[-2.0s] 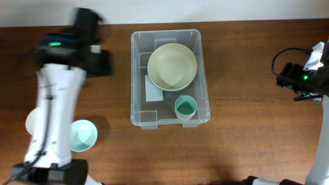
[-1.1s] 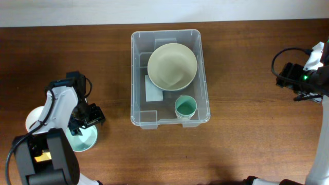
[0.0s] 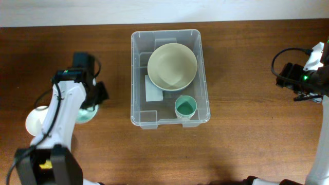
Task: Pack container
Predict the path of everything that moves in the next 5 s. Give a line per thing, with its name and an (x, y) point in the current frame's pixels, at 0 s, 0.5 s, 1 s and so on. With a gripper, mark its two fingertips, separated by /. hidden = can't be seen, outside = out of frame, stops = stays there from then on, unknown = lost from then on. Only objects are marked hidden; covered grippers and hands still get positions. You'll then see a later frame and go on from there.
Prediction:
mint green bowl: (82, 108) (127, 103) (152, 101) (153, 103) stops
small white bowl: (42, 121) (42, 121) (42, 121) (42, 121) (42, 121) (42, 121) (45, 112) (54, 97) (121, 71) (149, 91) (154, 104)
robot's left gripper: (99, 99)/(99, 99) (159, 90)/(159, 90) (162, 106)/(172, 109) (115, 90)/(132, 88) (46, 103)/(63, 92) (51, 117)/(64, 108) (58, 112)/(58, 112) (68, 87)/(68, 87) (146, 69)/(146, 69) (164, 94)/(164, 94) (153, 97)/(168, 101)

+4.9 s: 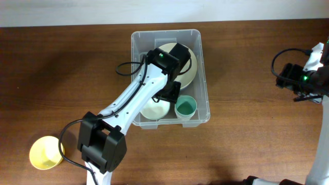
yellow bowl: (47, 153) (47, 153) (47, 153) (47, 153) (47, 152) (55, 141) (86, 88) (142, 83) (151, 94) (154, 104) (154, 103)
robot's left gripper: (156, 97)/(171, 100) (94, 81)/(113, 78) (44, 128)/(60, 115) (55, 154)/(68, 141) (57, 152)/(67, 141) (64, 143)/(64, 143) (104, 68)/(104, 68) (160, 85)/(160, 85) (154, 90)/(172, 91) (128, 79)/(152, 78) (144, 75)/(144, 75)

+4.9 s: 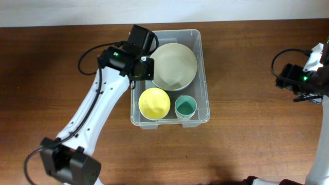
robot's left gripper: (141, 71)/(141, 71) (150, 86)/(150, 86) (150, 81)/(150, 81) (147, 80)/(147, 80) (149, 89)/(149, 89) (150, 88)/(150, 88) (151, 90)/(151, 90) (109, 51)/(128, 49) (54, 54)/(82, 42) (53, 63)/(81, 51) (51, 83)/(83, 70)
robot's right gripper: (277, 80)/(300, 90) (277, 80)/(300, 90) (277, 80)/(300, 90) (277, 80)/(300, 90) (277, 80)/(300, 90) (277, 80)/(300, 90) (277, 80)/(300, 90) (265, 73)/(288, 80) (243, 45)/(273, 48) (250, 51)/(281, 55) (256, 89)/(288, 95)

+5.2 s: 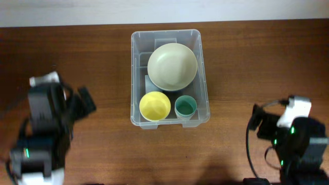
robot's left gripper: (54, 108)/(85, 94) (60, 134)/(89, 120) (60, 134)/(89, 120) (60, 134)/(89, 120) (60, 135)/(89, 120) (60, 135)/(89, 120) (60, 135)/(89, 120) (60, 135)/(89, 120) (60, 137)/(89, 122) (67, 114)/(96, 109) (85, 117)/(113, 117)
robot's right gripper: (255, 106)/(286, 113) (254, 116)/(285, 124) (262, 122)/(294, 132) (258, 117)/(290, 124) (248, 107)/(279, 110) (237, 112)/(266, 112) stops

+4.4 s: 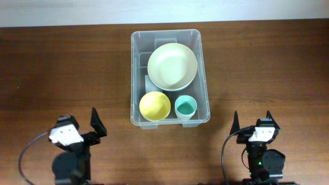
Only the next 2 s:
robot's left gripper: (64, 116)/(94, 108) (84, 117)/(112, 117) stops

